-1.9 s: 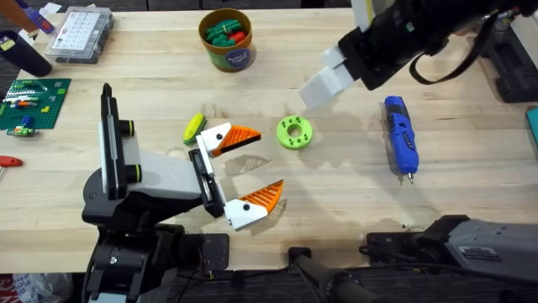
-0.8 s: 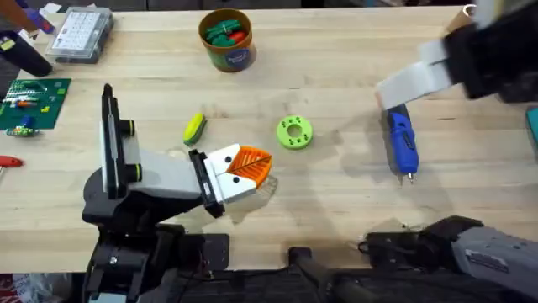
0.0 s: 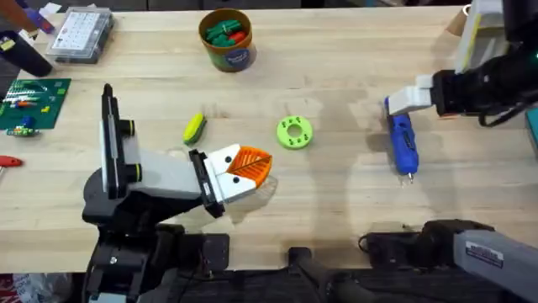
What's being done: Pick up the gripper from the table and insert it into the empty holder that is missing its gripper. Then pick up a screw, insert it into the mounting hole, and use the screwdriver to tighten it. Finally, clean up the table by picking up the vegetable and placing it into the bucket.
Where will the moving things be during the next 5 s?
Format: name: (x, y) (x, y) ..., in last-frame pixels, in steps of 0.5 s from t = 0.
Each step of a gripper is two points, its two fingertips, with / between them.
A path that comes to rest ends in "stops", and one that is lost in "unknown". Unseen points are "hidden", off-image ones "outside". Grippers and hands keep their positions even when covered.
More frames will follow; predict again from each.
blue electric screwdriver: (402, 137) (402, 137) (402, 137) (402, 137) (401, 137) (405, 101) (393, 39) (363, 0) (340, 2) (307, 15) (270, 38)
robot's right gripper: (393, 112)/(437, 112) (384, 119)/(422, 117) (376, 124)/(411, 123) (376, 127)/(411, 125) (395, 126)/(395, 126) (395, 120)/(395, 120) outside outside outside outside outside

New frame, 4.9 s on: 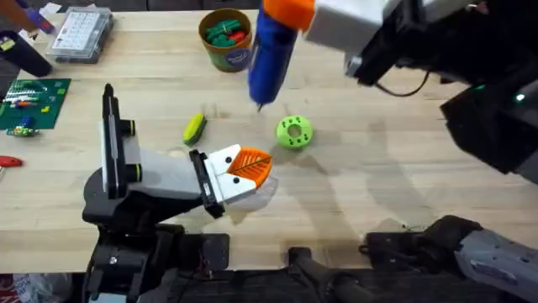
blue electric screwdriver: (276, 33) (248, 60) (230, 66) (221, 69) (211, 72) (208, 78) (208, 80) (209, 81) stops
robot's right gripper: outside (222, 24)/(222, 24) (201, 56)/(201, 56) (192, 66)/(192, 66) (185, 69)/(185, 69) (184, 74)/(184, 74) (184, 76)/(184, 76) (185, 79)/(185, 79) stops

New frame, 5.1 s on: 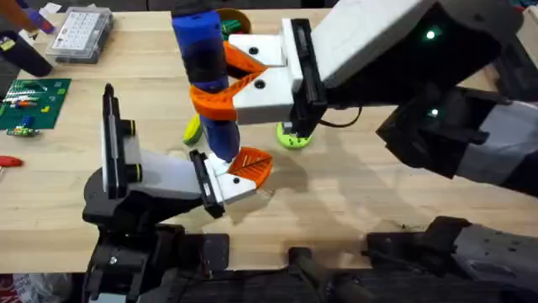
blue electric screwdriver: (210, 84) (208, 82) (208, 48) (297, 52) (351, 77) (376, 81) (369, 95) stops
robot's left gripper: (272, 160)/(272, 160) (272, 160)/(272, 160) (272, 160)/(272, 160) (272, 160)/(272, 160) (272, 160)/(272, 160) (272, 160)/(272, 160) (272, 160)/(272, 160) (262, 140)/(283, 183) (259, 137)/(282, 178) stops
robot's right gripper: (186, 82)/(186, 82) (184, 80)/(184, 80) (164, 12)/(164, 12) (270, 32)/(270, 32) (330, 73)/(330, 73) (361, 77)/(361, 77) (353, 93)/(353, 93) (349, 93)/(366, 62) (359, 49)/(402, 15) stops

